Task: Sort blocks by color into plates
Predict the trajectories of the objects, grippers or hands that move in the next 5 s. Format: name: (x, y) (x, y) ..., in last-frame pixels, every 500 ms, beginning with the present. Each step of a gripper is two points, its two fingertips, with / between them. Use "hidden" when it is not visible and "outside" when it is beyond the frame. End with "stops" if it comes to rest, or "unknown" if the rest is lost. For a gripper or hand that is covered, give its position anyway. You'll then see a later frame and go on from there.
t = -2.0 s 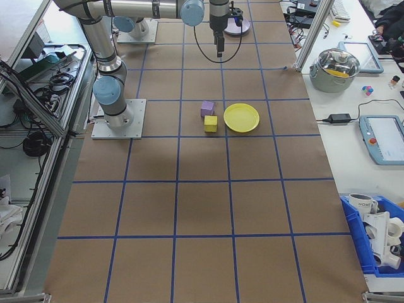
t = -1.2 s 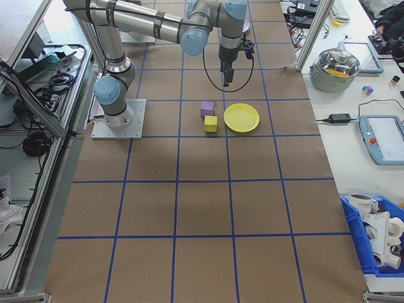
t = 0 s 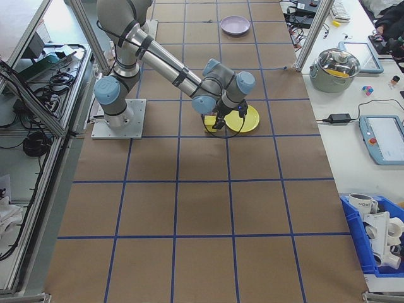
yellow block: (211, 124) (211, 124) (211, 124) (212, 123) (217, 120) (224, 117) (232, 116) (241, 115) (244, 114) stops
right gripper: (216, 129)/(215, 120) (215, 130)/(215, 121) (214, 131)/(214, 121) (215, 131)/(215, 121) (221, 126)/(220, 117) (227, 122)/(226, 113) (234, 118)/(233, 109) (241, 114)/(240, 106) (232, 112)/(231, 104) (213, 112)/(212, 104) (208, 114)/(207, 105)

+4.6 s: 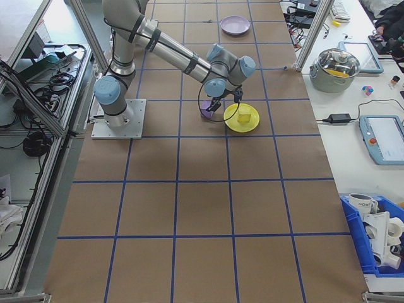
purple block: (207, 109) (207, 109) (208, 105) (211, 88) (214, 72) (215, 58) (211, 49) (211, 49) (212, 51) stops
right gripper: (210, 112)/(209, 104) (208, 114)/(207, 105) (207, 111)/(207, 102) (210, 93)/(210, 85) (213, 76)/(213, 68) (214, 61)/(214, 54) (210, 53)/(211, 47) (212, 53)/(212, 46) (214, 54)/(214, 47) (217, 56)/(217, 49) (220, 64)/(220, 57)

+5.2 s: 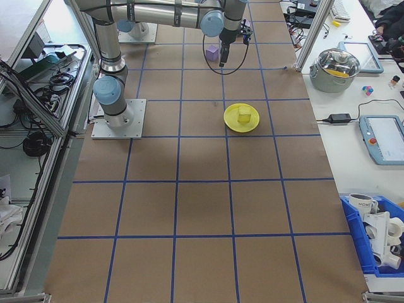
left gripper: outside outside (211, 41)/(210, 34) (207, 47)/(207, 41) (208, 50)/(208, 44) (208, 52)/(208, 46) (209, 53)/(209, 47) (209, 54)/(209, 48) (210, 53)/(210, 47) (211, 49)/(211, 43) (215, 41)/(215, 36)

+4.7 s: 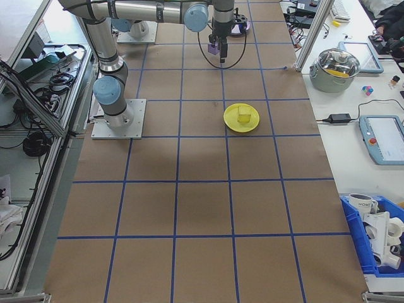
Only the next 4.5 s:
purple block: (214, 47) hidden hidden hidden (236, 19) (236, 23) stops
left gripper: (211, 47)/(211, 42) (218, 38)/(218, 32) (225, 28)/(225, 23) (231, 22)/(231, 16) (237, 18)/(237, 13) (237, 19)/(237, 14) (233, 17)/(233, 12) (227, 14)/(227, 8) outside outside

